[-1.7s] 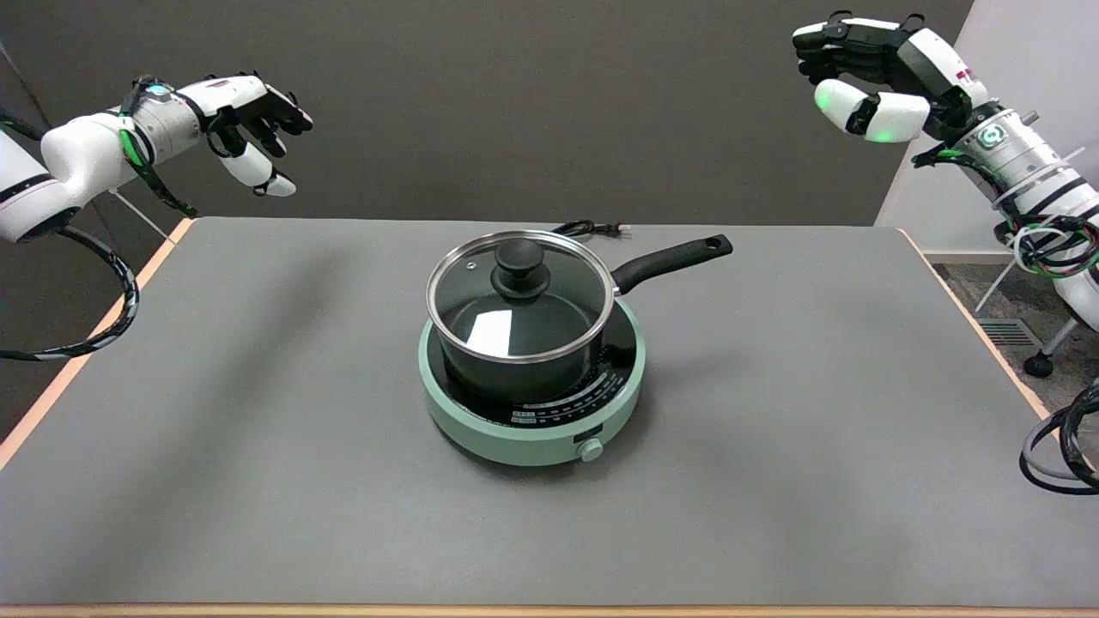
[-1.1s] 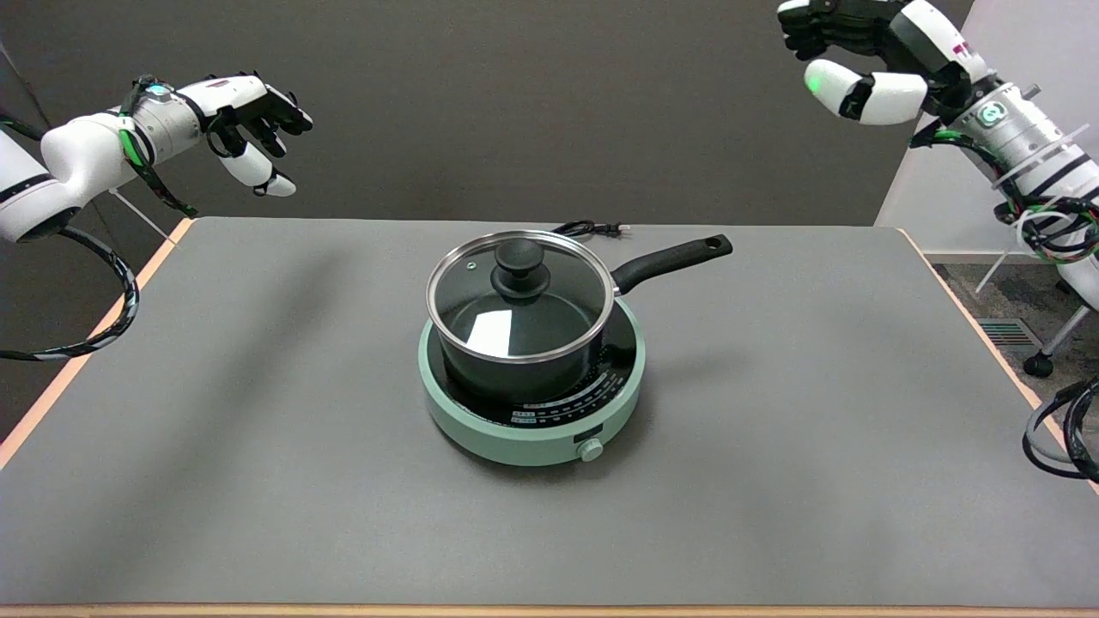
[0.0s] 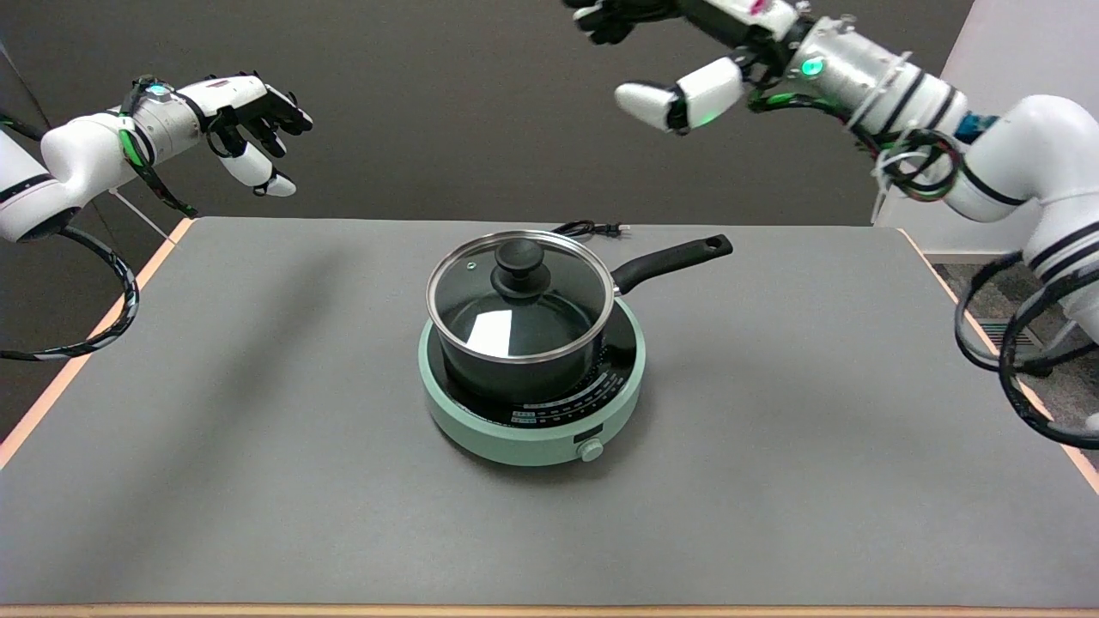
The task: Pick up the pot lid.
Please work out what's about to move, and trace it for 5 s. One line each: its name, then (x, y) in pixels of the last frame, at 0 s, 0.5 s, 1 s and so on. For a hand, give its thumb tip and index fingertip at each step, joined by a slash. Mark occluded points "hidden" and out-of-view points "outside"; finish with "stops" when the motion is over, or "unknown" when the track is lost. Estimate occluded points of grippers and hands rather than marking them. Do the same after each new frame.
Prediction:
right robot hand: (620, 94)/(568, 2) (565, 153)/(496, 60) (510, 211)/(424, 118) (512, 258)/(426, 180) (515, 294)/(433, 232) (534, 280)/(469, 242) (551, 282)/(484, 239) (550, 274)/(480, 227) (543, 279)/(472, 232) (531, 289)/(463, 245) (526, 286)/(461, 243)

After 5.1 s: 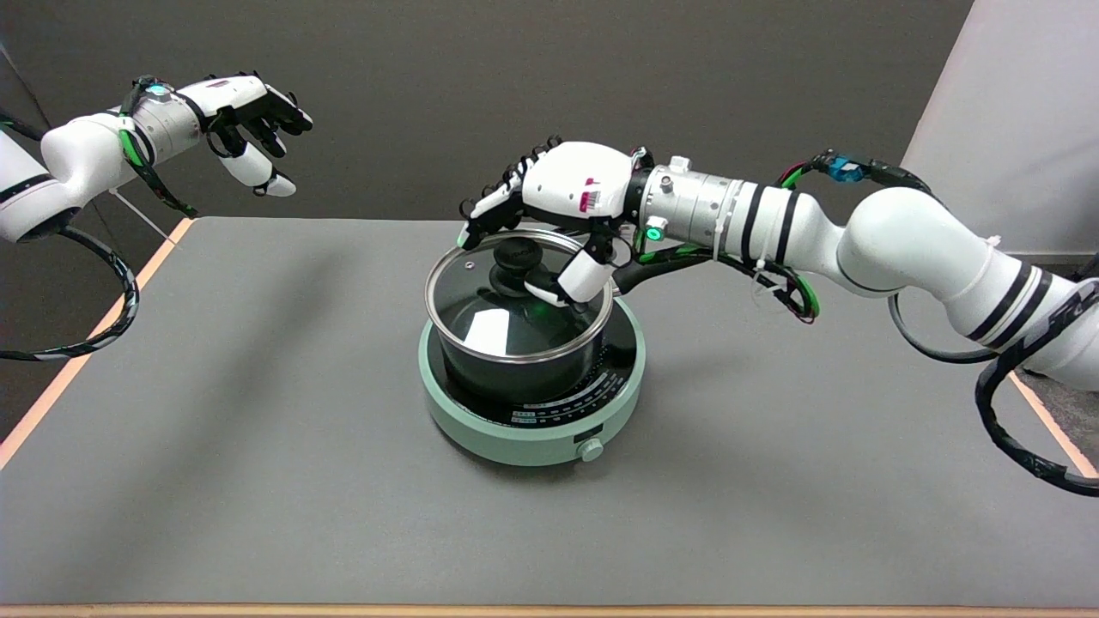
glass pot lid with black knob: (520, 294) (520, 294) (520, 297) (520, 297) (520, 297) (520, 296) (525, 292) (527, 289) (520, 275) (516, 261) (521, 246)
right robot hand: (525, 285)/(460, 242) (520, 295)/(472, 264) (517, 291)/(472, 264) (515, 290)/(471, 267) (514, 289)/(472, 268) (521, 287)/(478, 264) (528, 282)/(486, 258) (532, 279)/(492, 253) (541, 272)/(496, 246) (548, 263)/(500, 239) (556, 248)/(506, 224)

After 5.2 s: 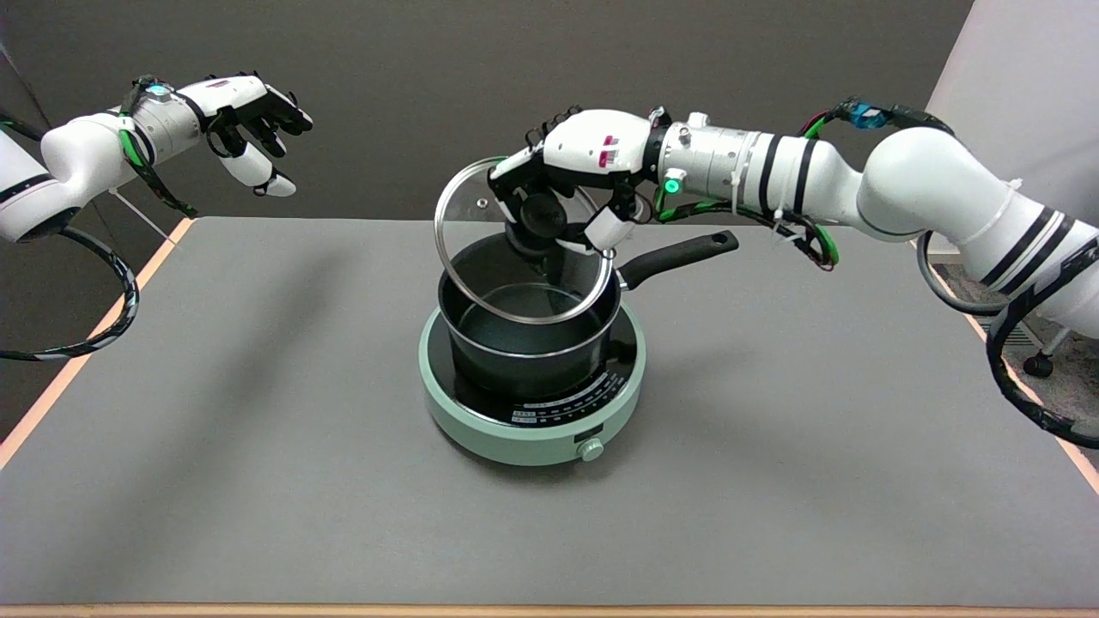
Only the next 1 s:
glass pot lid with black knob: (524, 239) (548, 209) (577, 170)
right robot hand: (560, 240)/(510, 216) (582, 213)/(538, 185) (611, 175)/(568, 146)

